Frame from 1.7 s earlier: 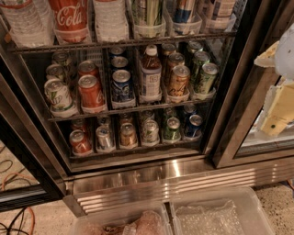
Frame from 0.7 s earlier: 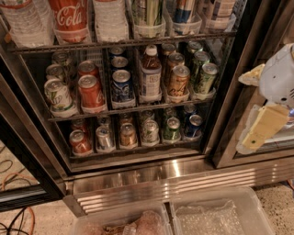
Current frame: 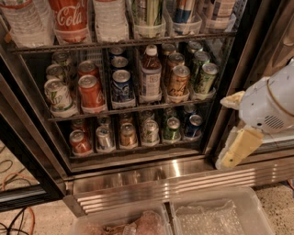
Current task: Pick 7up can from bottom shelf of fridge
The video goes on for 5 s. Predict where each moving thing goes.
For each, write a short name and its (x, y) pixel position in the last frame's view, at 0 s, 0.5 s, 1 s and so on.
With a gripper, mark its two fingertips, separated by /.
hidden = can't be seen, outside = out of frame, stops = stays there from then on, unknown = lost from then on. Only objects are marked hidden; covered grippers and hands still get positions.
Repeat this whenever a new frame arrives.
robot gripper: (220, 102)/(218, 168) (208, 117)/(205, 180) (197, 130)/(192, 190) (186, 141)/(178, 199) (175, 153)/(165, 207) (178, 158)/(158, 206) (180, 156)/(156, 199) (180, 153)/(153, 192) (180, 148)/(148, 182) (178, 145)/(143, 178) (174, 145)/(138, 175)

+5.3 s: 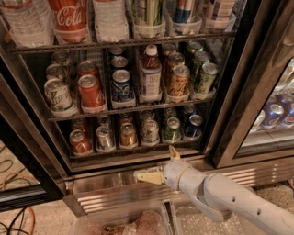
robot gripper: (170, 146)/(134, 174) (165, 148)/(128, 174) (161, 149)/(121, 174) (159, 147)/(118, 172) (158, 146)/(117, 170) (160, 146)/(119, 167) (163, 145)/(121, 165) (164, 144)/(121, 159) (165, 143)/(122, 156) (164, 142)/(124, 152) (161, 140)/(130, 148)

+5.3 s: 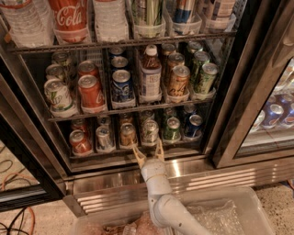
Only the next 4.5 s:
white 7up can: (150, 132) (150, 132) (150, 132) (149, 131) (149, 131) (149, 132) (149, 130) (150, 130) (151, 134) (152, 137)
robot gripper: (159, 139)/(133, 145) (162, 137)/(132, 145) (163, 135)/(135, 140) (160, 130)/(136, 135) (158, 129)/(138, 133) (158, 128)/(138, 132) (159, 126)/(139, 131) (160, 125)/(139, 131) (161, 128)/(139, 134) (162, 131)/(140, 138)

